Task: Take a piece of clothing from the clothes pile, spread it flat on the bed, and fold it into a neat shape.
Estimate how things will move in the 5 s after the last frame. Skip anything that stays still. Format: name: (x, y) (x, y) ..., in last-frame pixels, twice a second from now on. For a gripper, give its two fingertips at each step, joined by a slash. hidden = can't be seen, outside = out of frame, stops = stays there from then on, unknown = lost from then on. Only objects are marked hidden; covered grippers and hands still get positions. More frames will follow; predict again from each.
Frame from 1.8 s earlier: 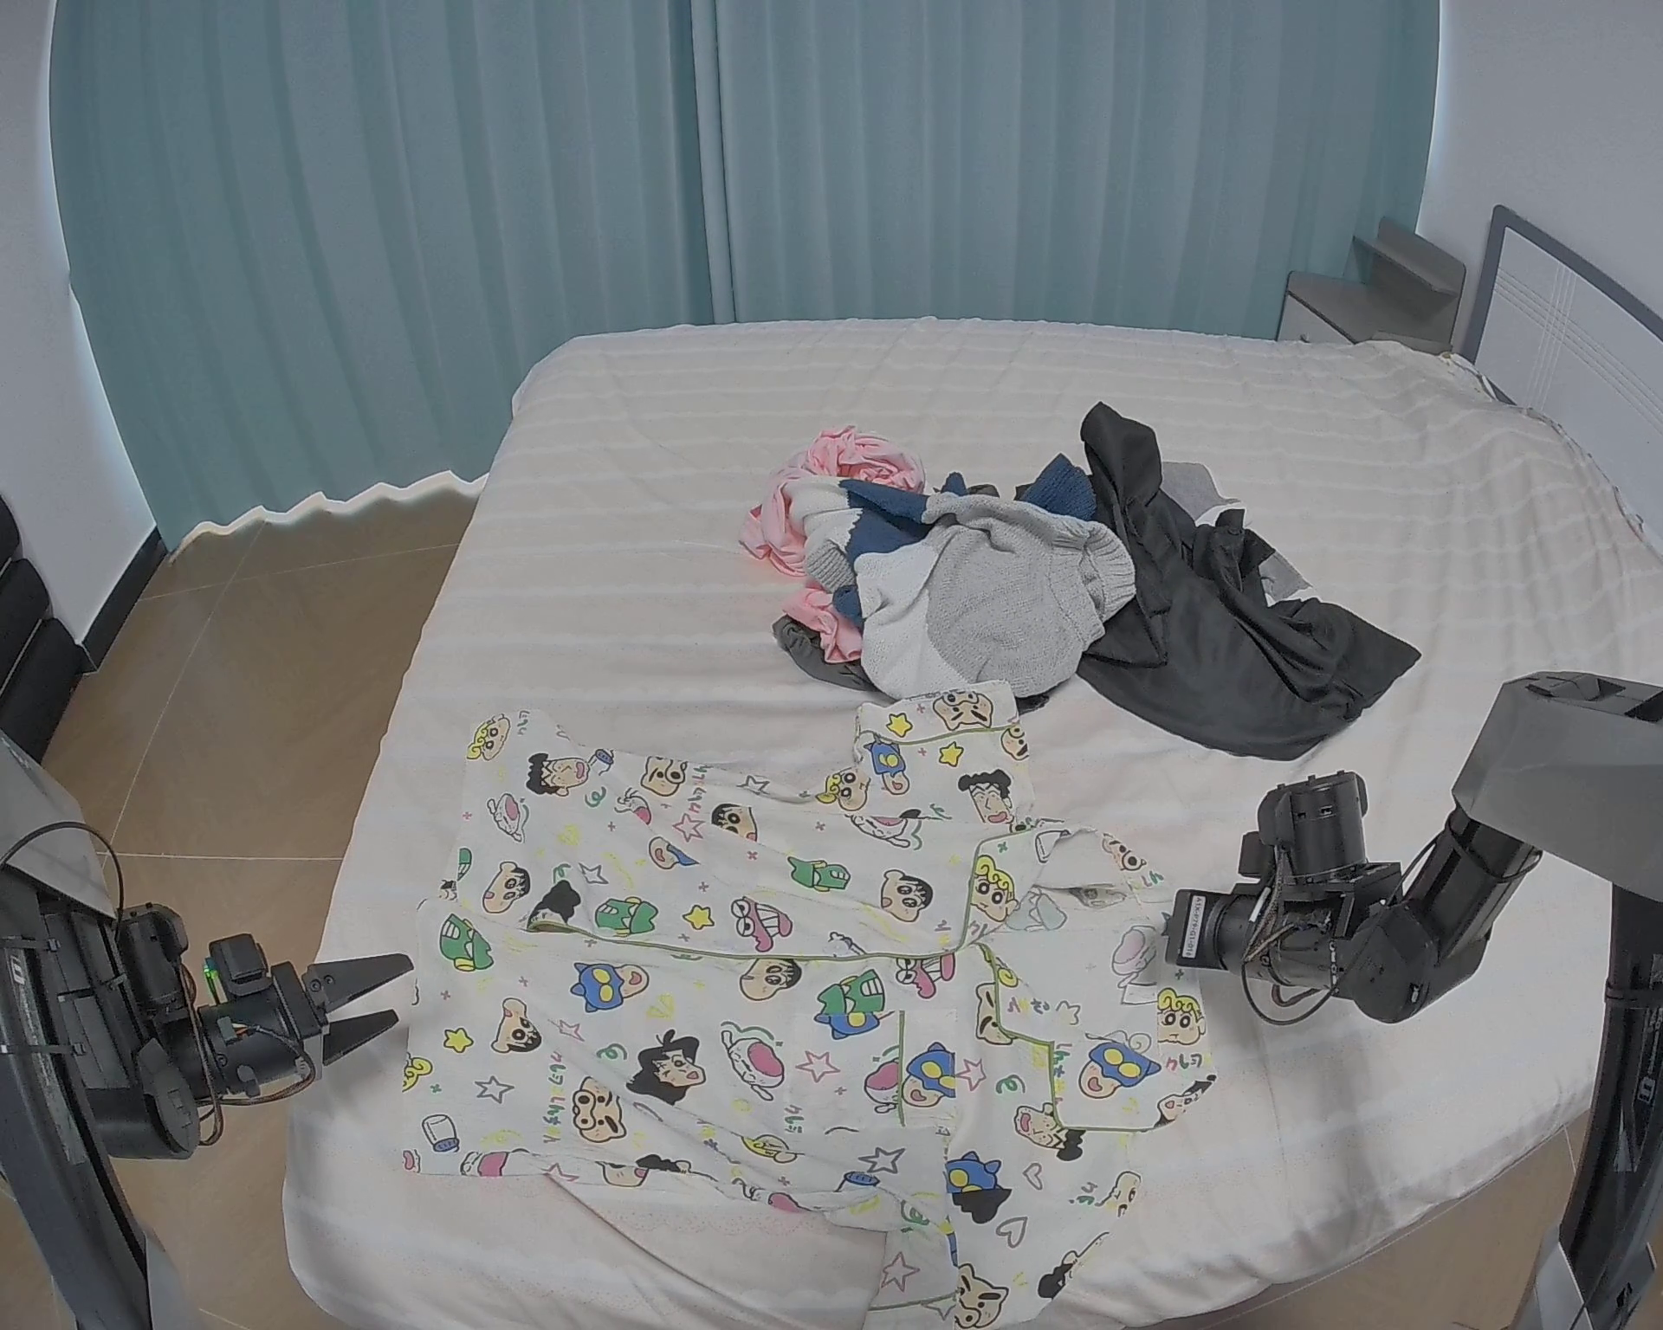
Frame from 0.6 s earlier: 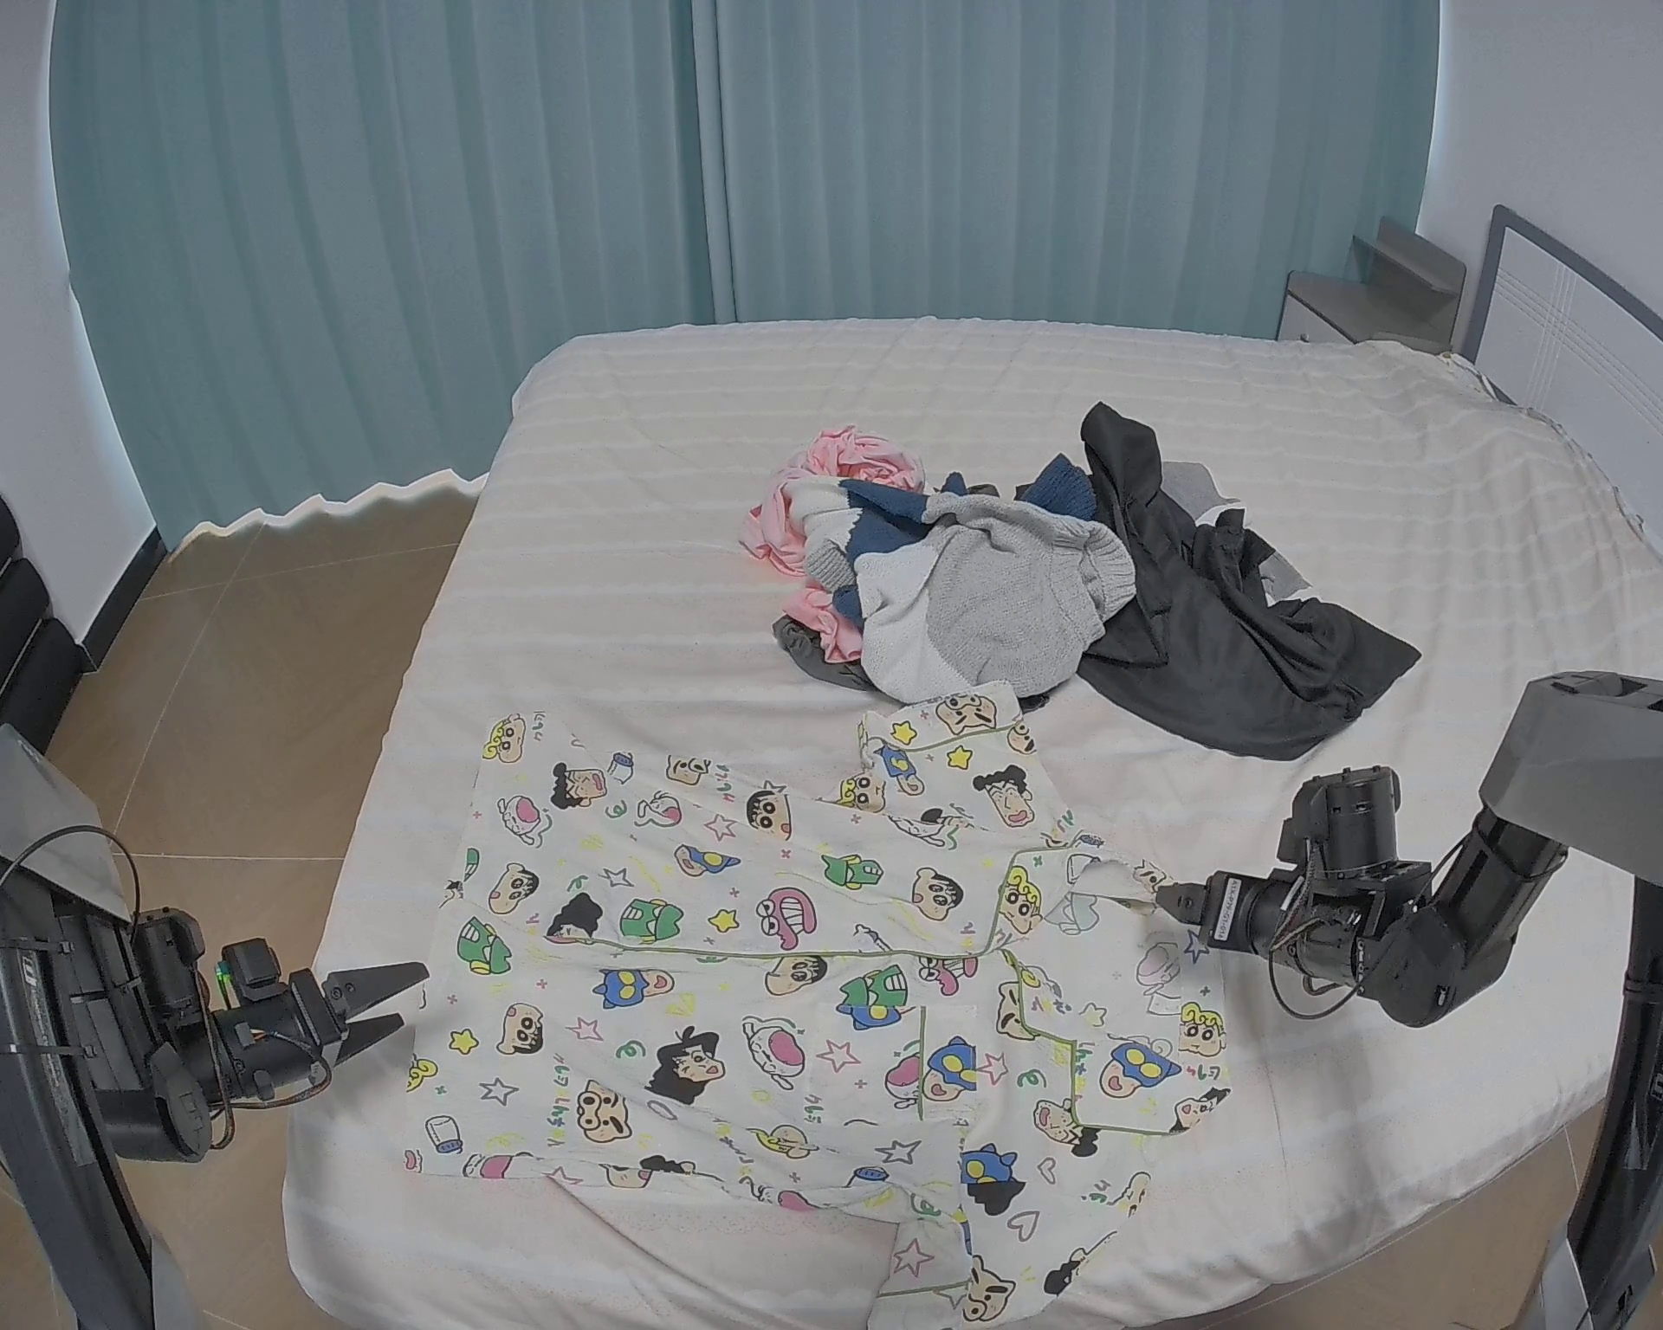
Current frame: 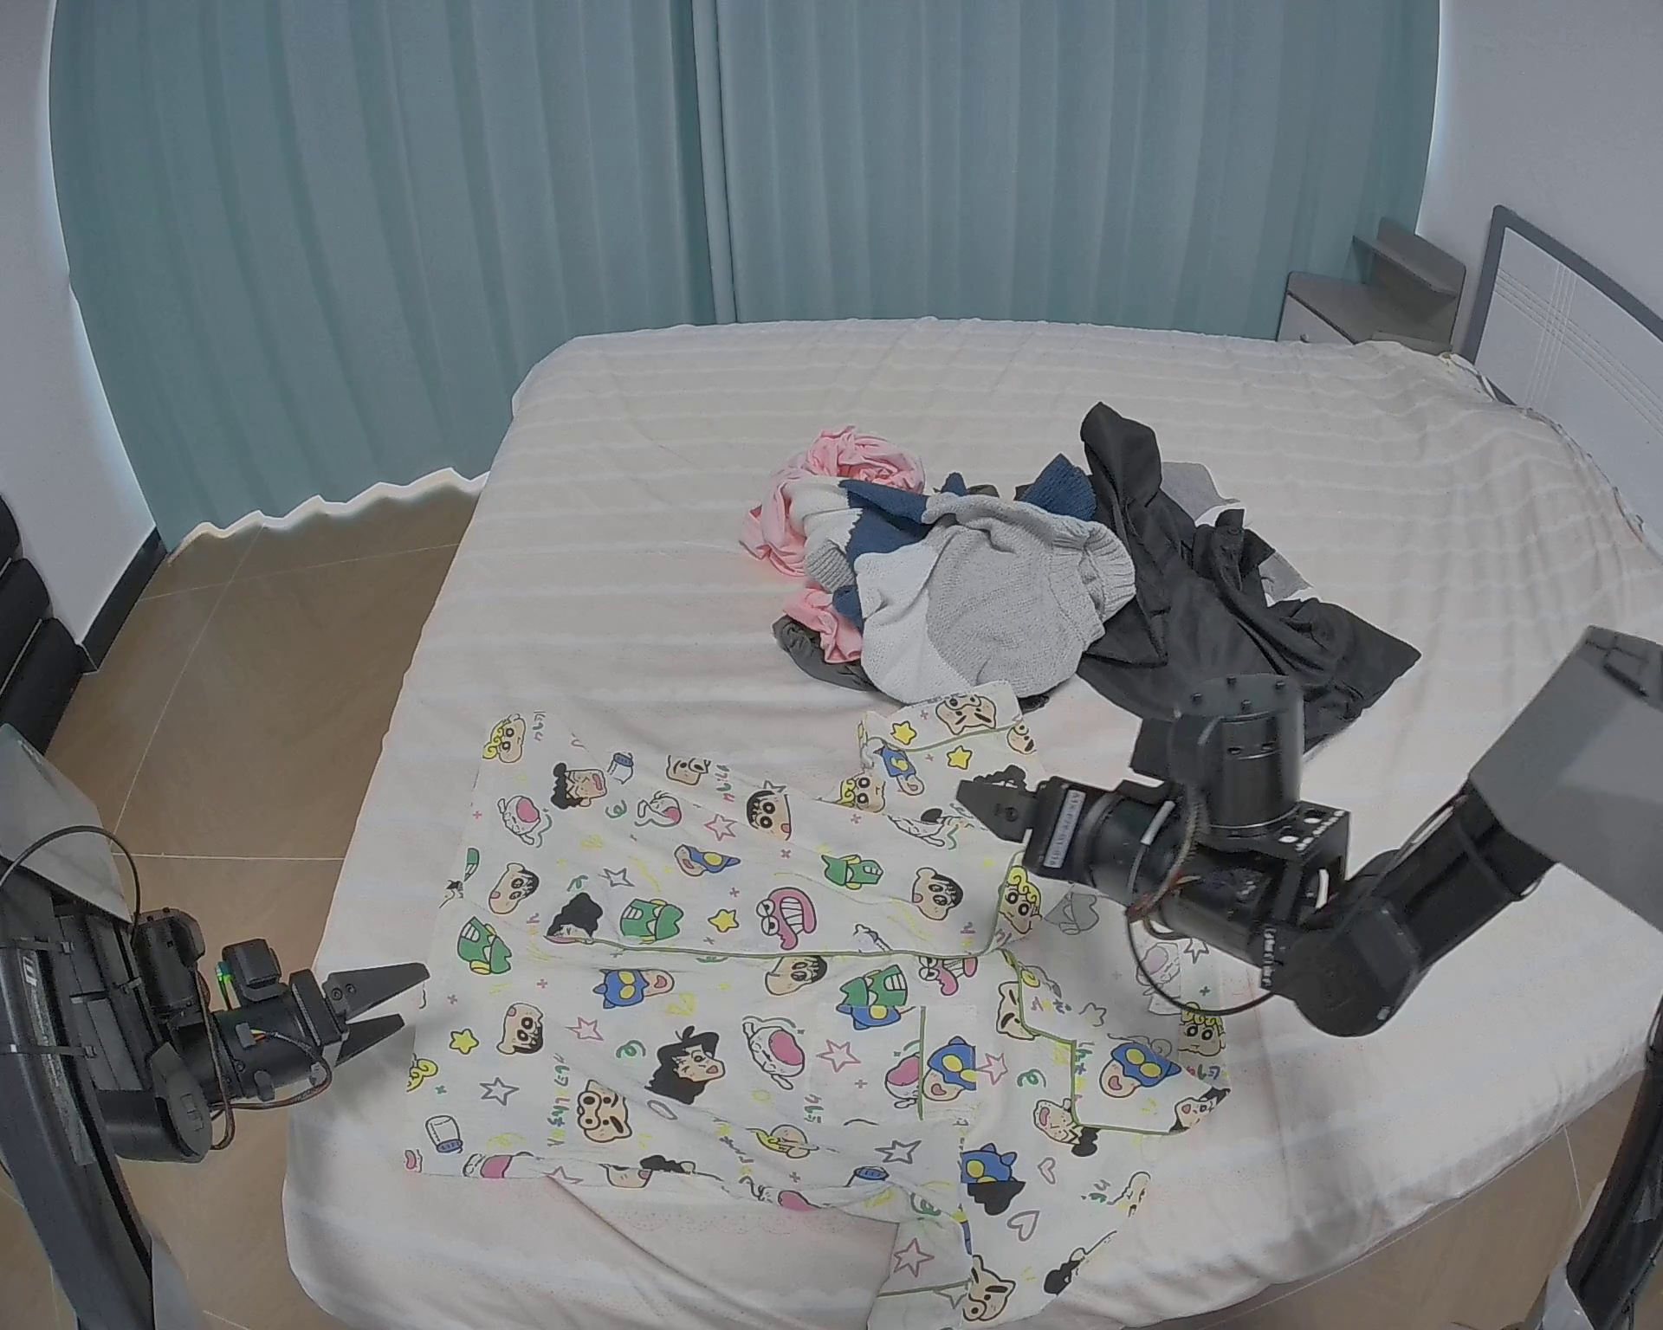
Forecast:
robot's right gripper: (964, 774)/(1077, 802) (953, 808)/(1056, 841) (1006, 808)/(1105, 845) (1003, 704)/(1101, 742) (996, 734)/(1092, 762) (992, 762)/(1056, 778) (1030, 749)/(1034, 750) (1045, 704)/(1049, 705) (1049, 681)/(1054, 683) (1018, 659)/(1109, 691) (1040, 754)/(1144, 783)

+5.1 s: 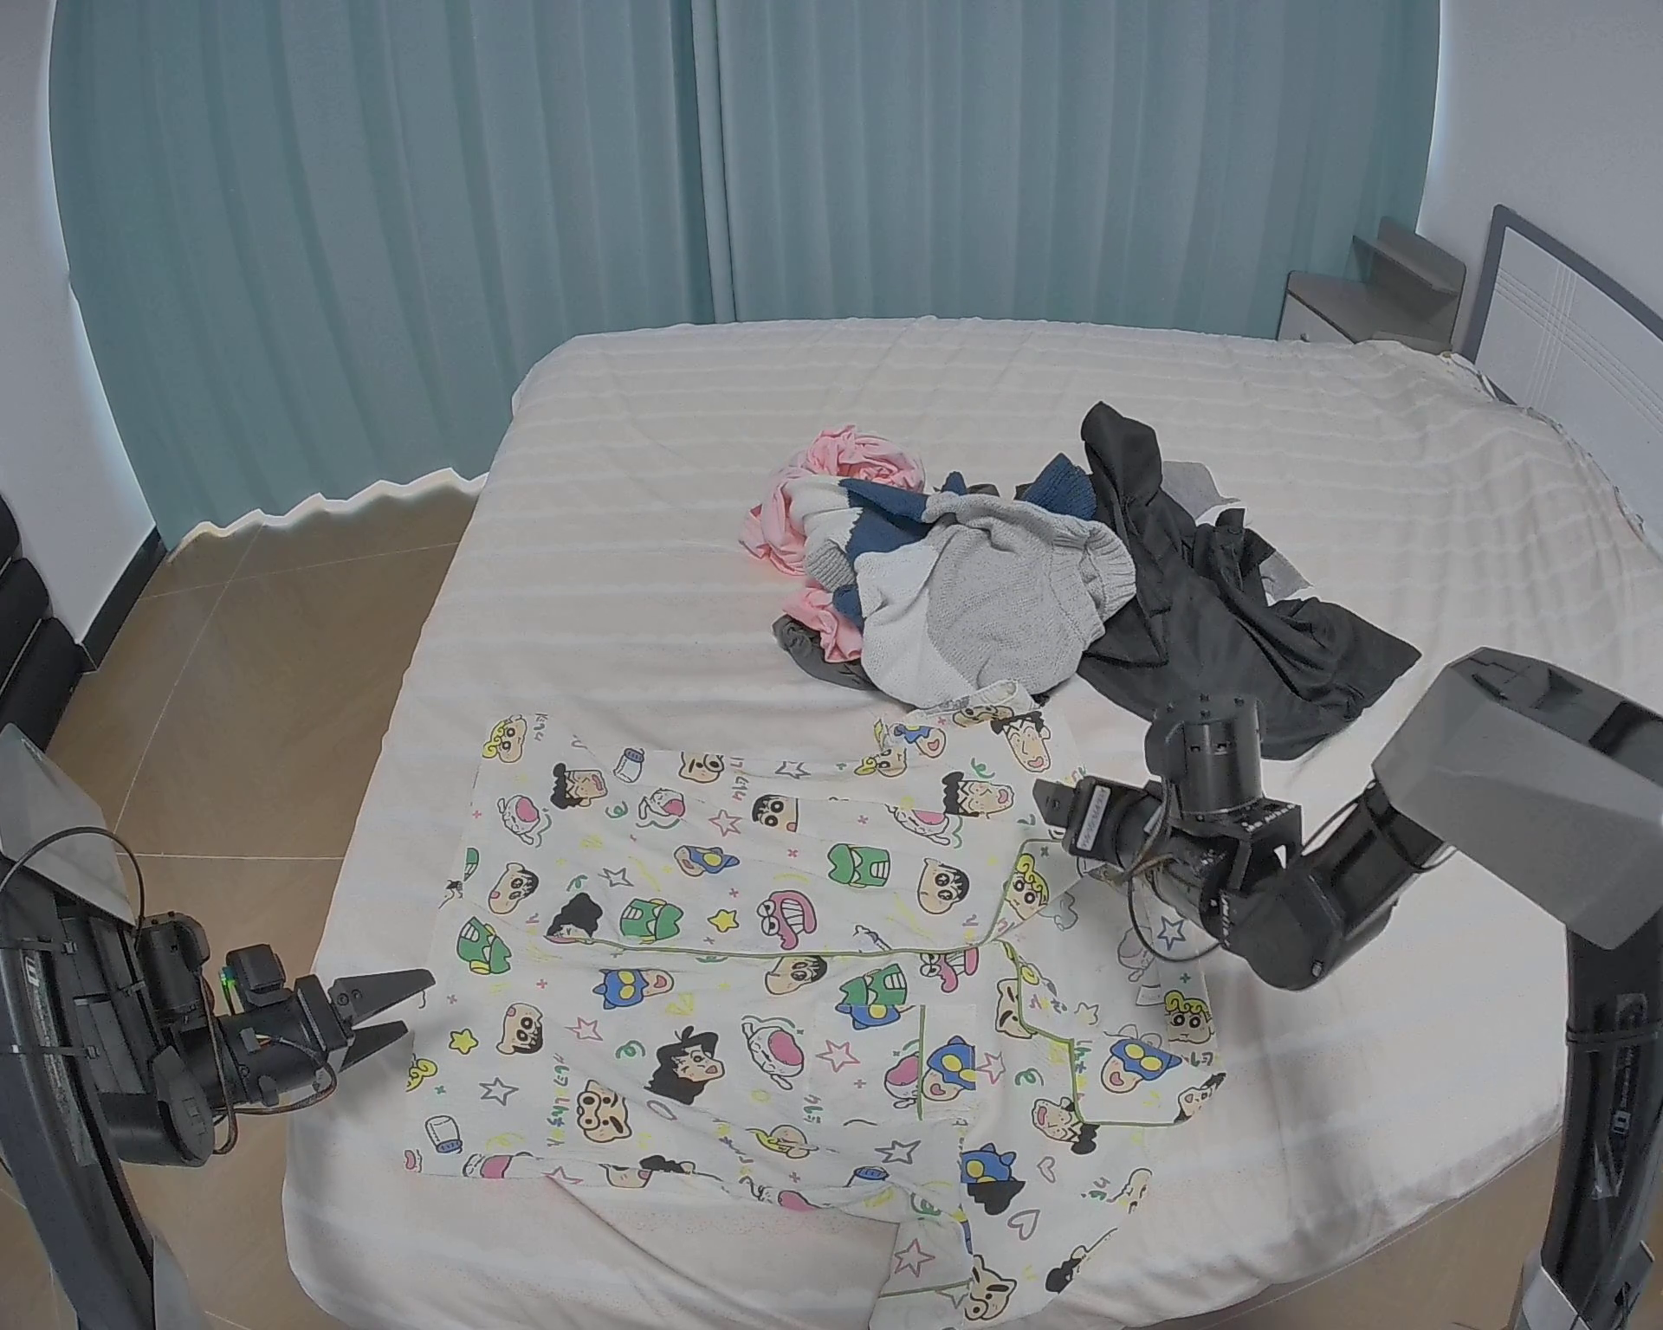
white cartoon-print pajama shirt: (824, 977) (824, 934) (824, 860) (824, 842) (824, 842) (824, 842) (825, 848) stops
robot's left gripper: (396, 1023)/(420, 978) (390, 1043)/(413, 995) (364, 1053)/(382, 995) (374, 1073)/(395, 1020) (380, 1085)/(404, 1035) (382, 1087)/(405, 1037) (382, 1087)/(405, 1037) (382, 1086)/(407, 1040) (396, 1091)/(429, 1057) (398, 1051)/(451, 1001) (437, 997)/(490, 933)
robot's right gripper: (1042, 772)/(1149, 800) (1065, 962)/(1179, 996) (1031, 1094)/(1151, 1115) (977, 1144)/(1096, 1147) (930, 1124)/(1049, 1121) (976, 1119)/(991, 1119) (1021, 1131)/(1026, 1131) (1074, 1170)/(1079, 1169) (1107, 1154)/(1112, 1153) (1093, 1127)/(1098, 1127) (1092, 1124)/(1097, 1124)

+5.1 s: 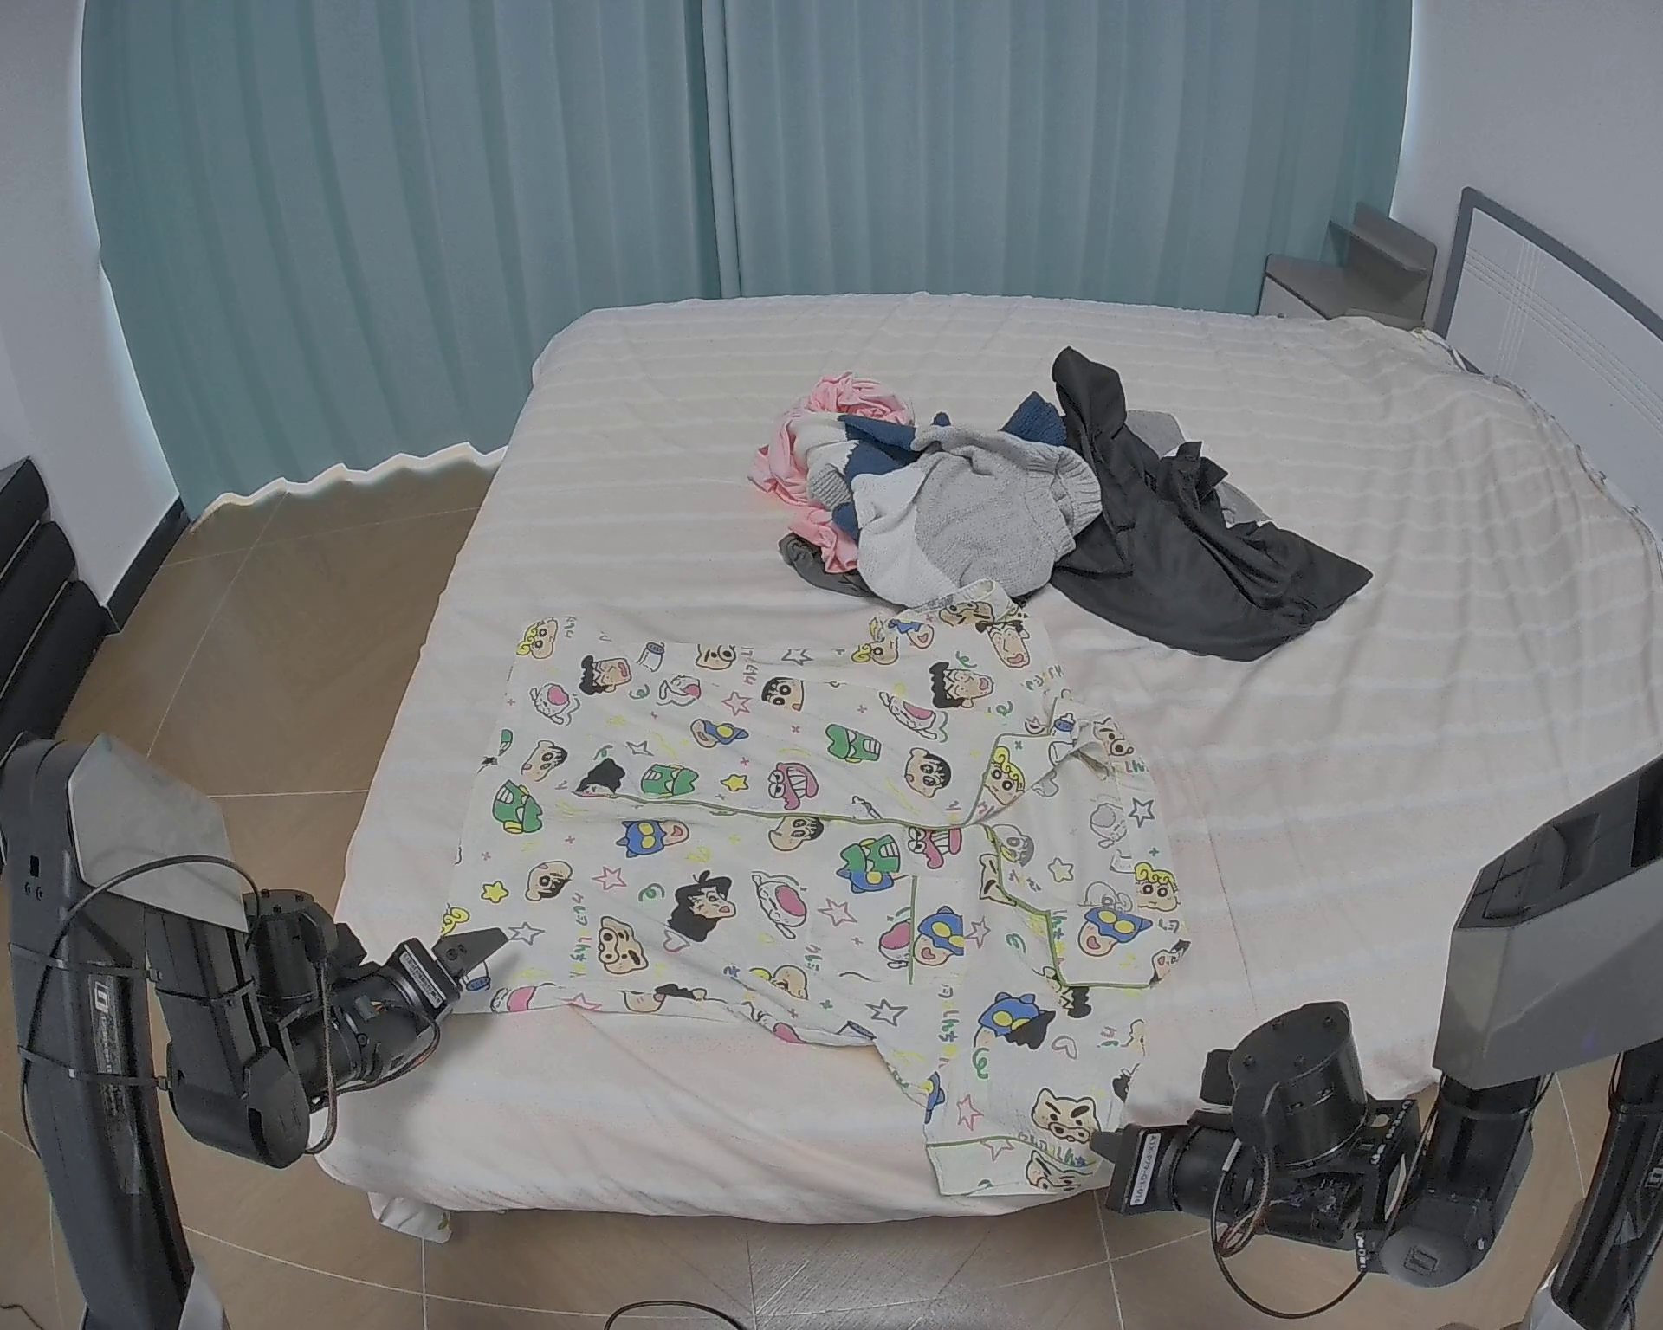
white cartoon-print pajama shirt: (829, 855) (828, 855) (824, 861) (816, 878) (809, 910) (802, 937) (800, 938) (803, 914) (811, 876) (811, 846) (811, 839)
robot's left gripper: (440, 997)/(493, 934) (460, 979)/(486, 949) (449, 976)/(452, 973) (424, 1021)/(427, 1018) (412, 1071)/(414, 1069) (397, 1095)/(400, 1093) (394, 1066)/(397, 1063) (392, 982)/(394, 980) (430, 875)/(432, 872) (441, 820)/(444, 817) (445, 801)/(447, 798)
robot's right gripper: (1093, 1123)/(1098, 1123) (1095, 1129)/(1099, 1129) (1100, 1136)/(1105, 1136) (1111, 1151)/(1116, 1151) (1119, 1195)/(1124, 1194) (1126, 1244)/(1131, 1243) (1108, 1208)/(1112, 1207) (1136, 1096)/(1140, 1097) (1152, 1002)/(1155, 1004) (1159, 912)/(1163, 913) (1154, 873)/(1158, 875)

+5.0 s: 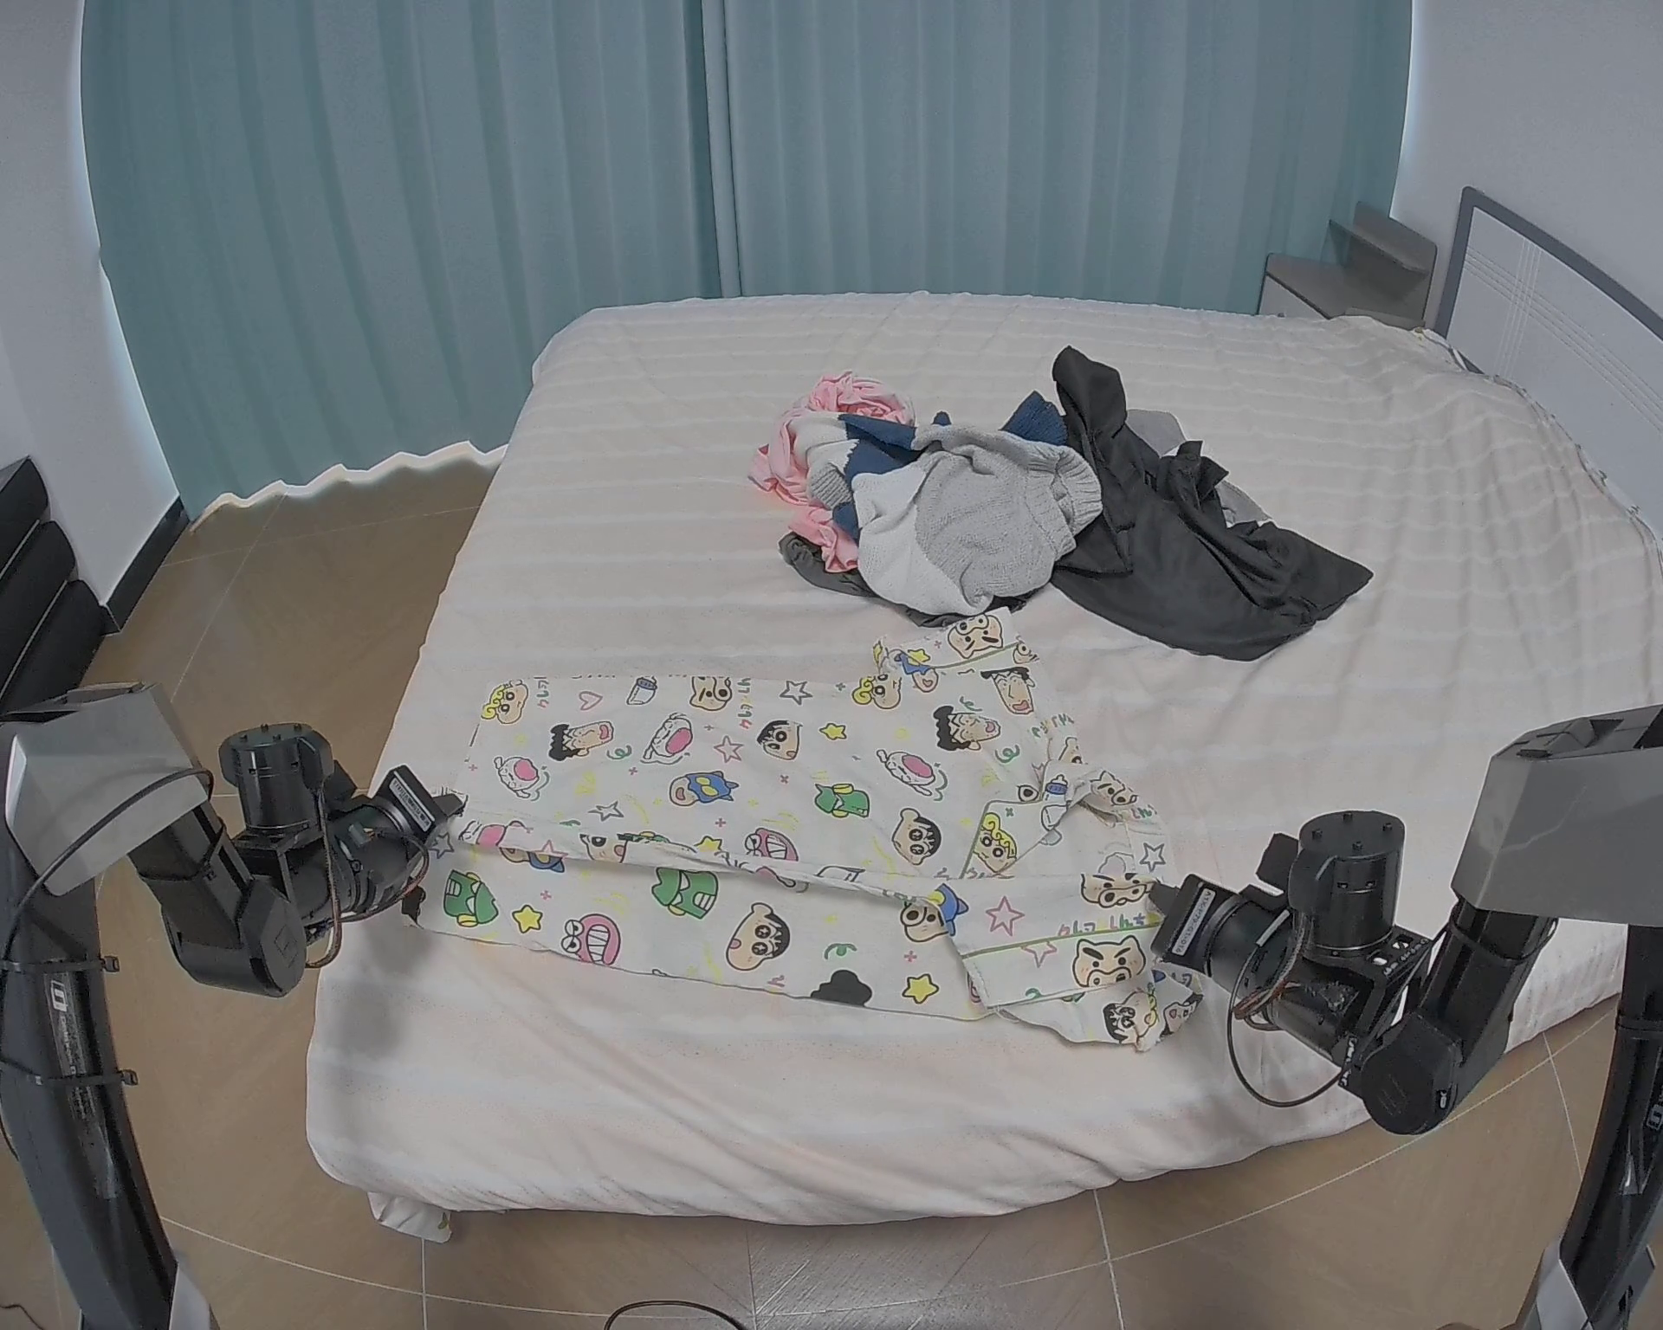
robot's left gripper: (445, 802)/(447, 799) (457, 802)/(459, 799) (464, 796)/(466, 793) (449, 834)/(492, 760) (424, 831)/(443, 742) (378, 838)/(381, 751) (384, 854)/(388, 767) (388, 857)/(393, 771) (395, 868)/(408, 788) stops
robot's right gripper: (1157, 874)/(1160, 876) (1148, 862)/(1152, 863) (1140, 874)/(1143, 875) (1100, 857)/(1180, 888) (1092, 833)/(1181, 877) (1030, 918)/(1117, 987) (1022, 917)/(1096, 1001) (1014, 896)/(1076, 995) (994, 892)/(1057, 992) (1017, 930)/(1034, 958) (1024, 964)/(1027, 970)

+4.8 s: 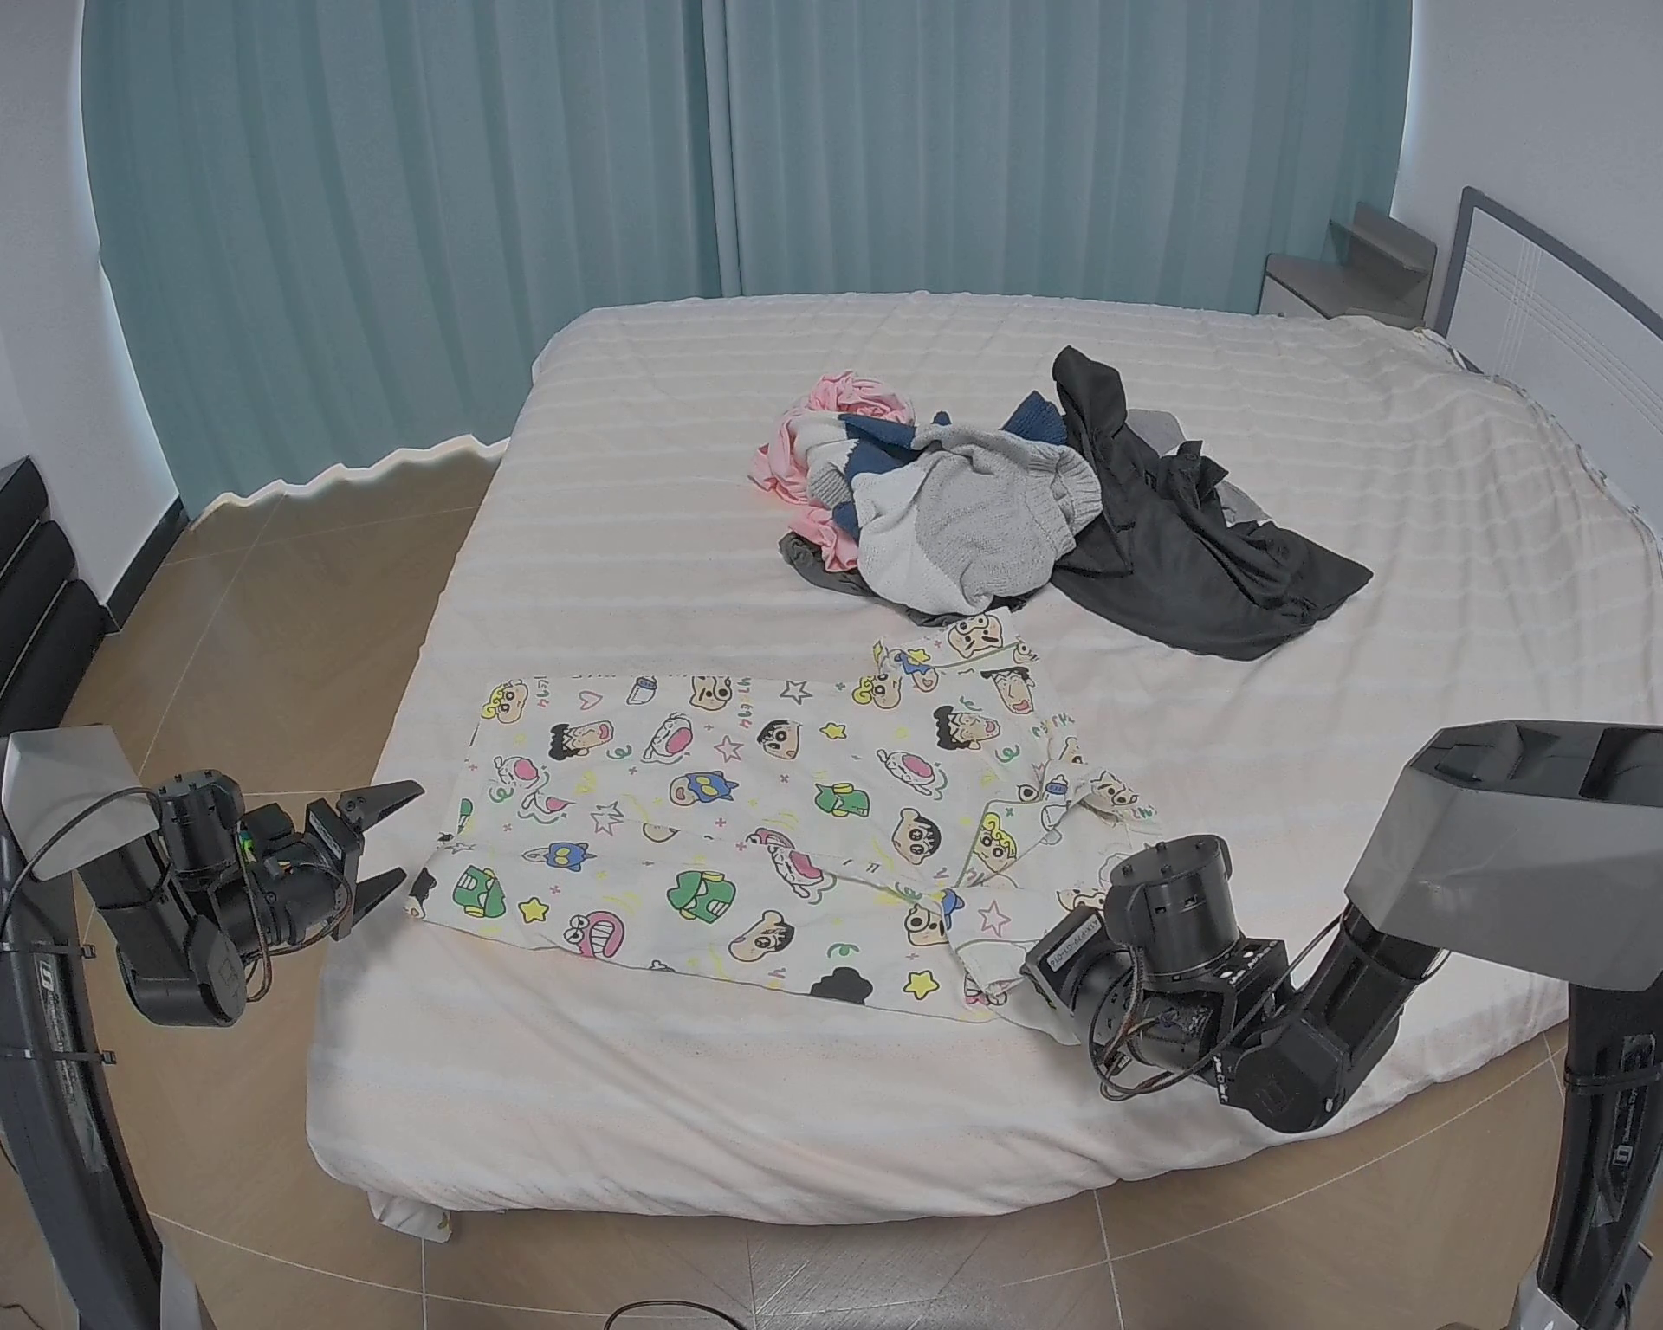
robot's left gripper: (393, 867)/(408, 788) (395, 868)/(409, 788) (395, 867)/(409, 788) (395, 867)/(410, 788) (395, 868)/(410, 789) (391, 860)/(405, 781) (400, 924)/(425, 827) (435, 929)/(478, 839) (452, 937)/(496, 852) (443, 925)/(487, 841) (450, 882)/(451, 879)
robot's right gripper: (1026, 952)/(1029, 957) (1008, 946)/(1012, 951) (997, 958)/(1001, 964) (979, 961)/(982, 966) (956, 928)/(1028, 1025) (1027, 913)/(1102, 1017) (1065, 936)/(1146, 1037) (1062, 941)/(1148, 1039) (1067, 936)/(1152, 1035) (1074, 950)/(1158, 1047) (1081, 984)/(1160, 1080)

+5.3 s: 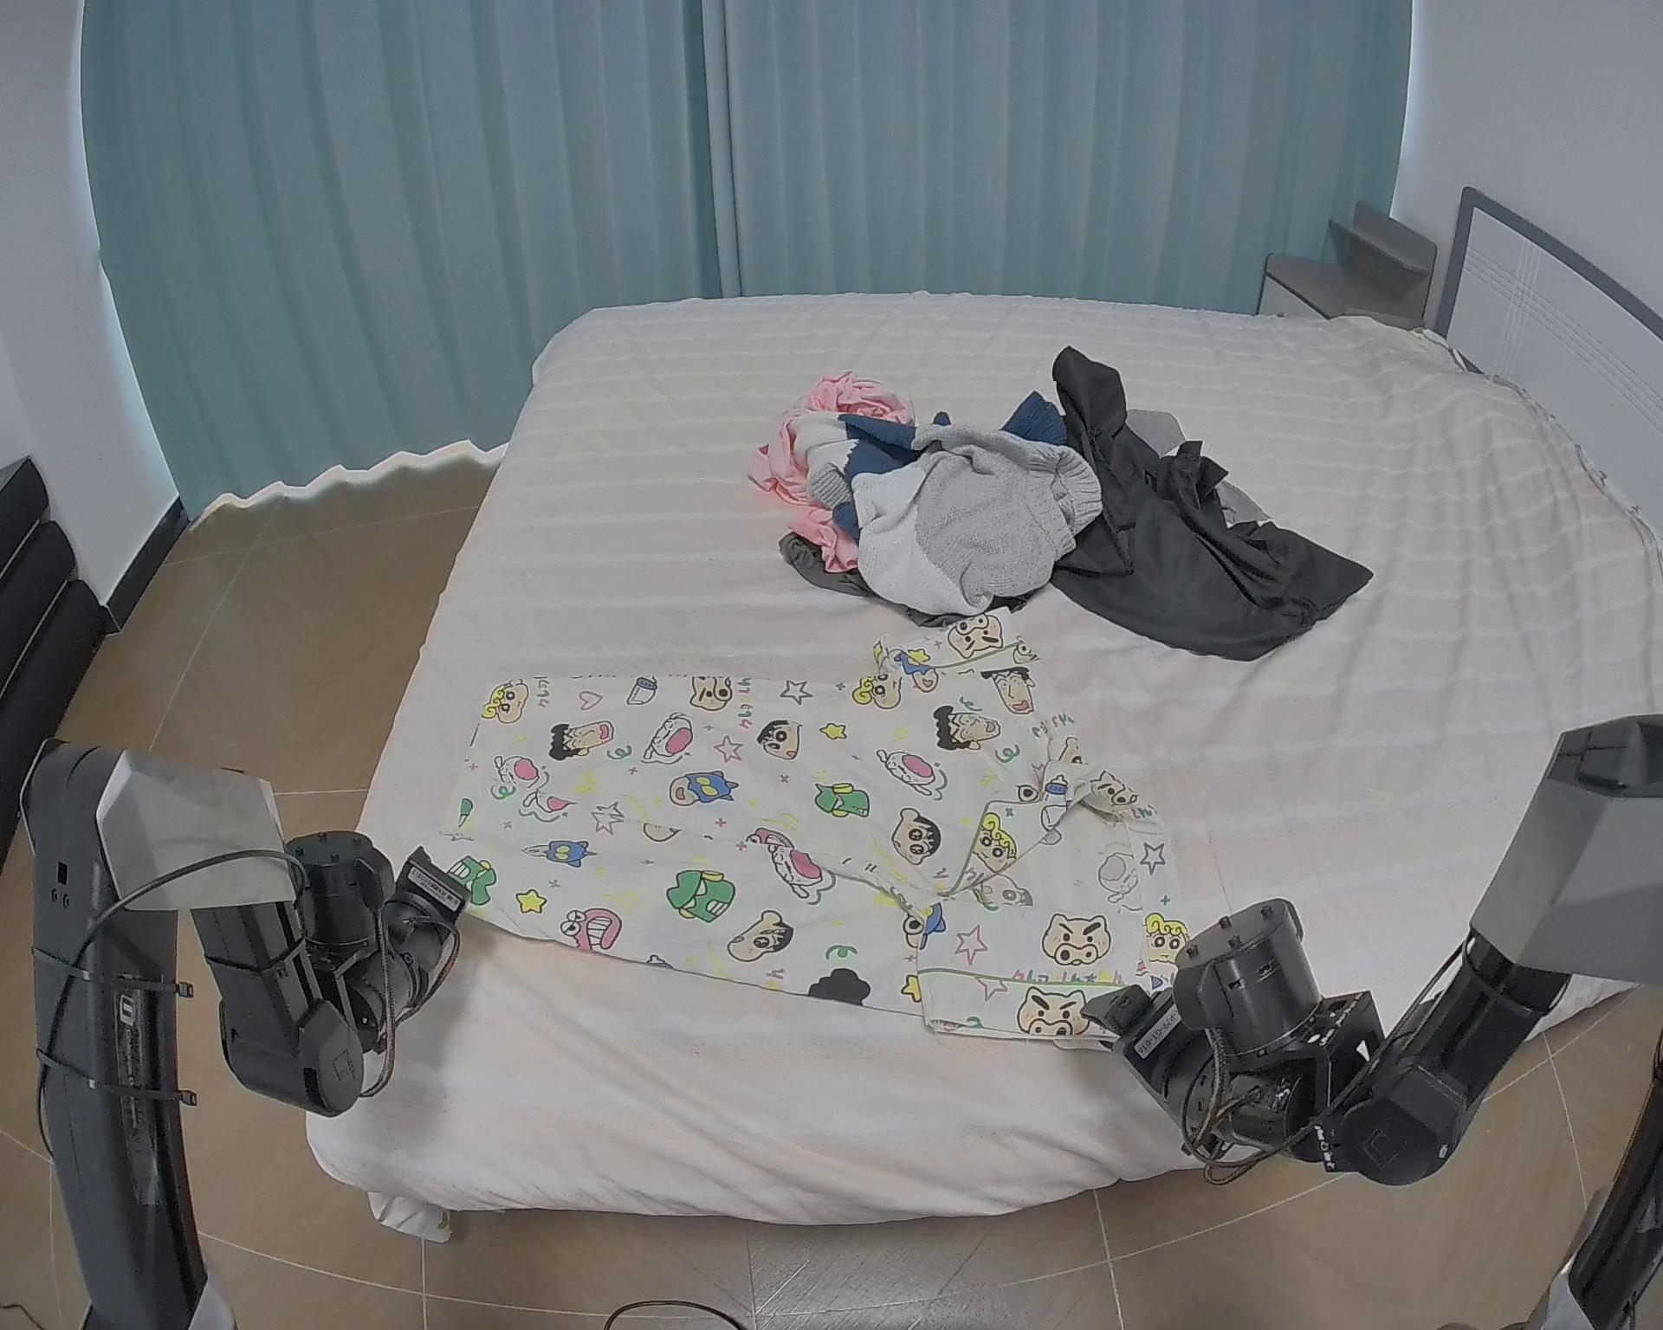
white cartoon-print pajama shirt: (811, 836) (808, 839) (808, 839) (808, 841) (808, 843) (809, 847) (813, 860) (818, 873) stops
robot's left gripper: (443, 883)/(445, 880) (438, 901)/(440, 897) (438, 901)/(440, 897) (439, 900)/(440, 897) (439, 900)/(441, 896) (433, 917)/(435, 913) (422, 952)/(424, 948) (413, 1005)/(415, 1002) (407, 1019)/(409, 1016) (399, 1008)/(401, 1005) (378, 960)/(379, 957)
robot's right gripper: (1089, 996)/(1165, 1089) (1105, 989)/(1181, 1074) (1086, 962)/(1168, 1036) (1080, 959)/(1164, 1027) (1118, 988)/(1124, 993) (1126, 980)/(1133, 985) (1143, 972)/(1149, 977) (1157, 985)/(1163, 990) (1167, 1002)/(1173, 1007) (1130, 971)/(1208, 1028) (1185, 902)/(1272, 965)

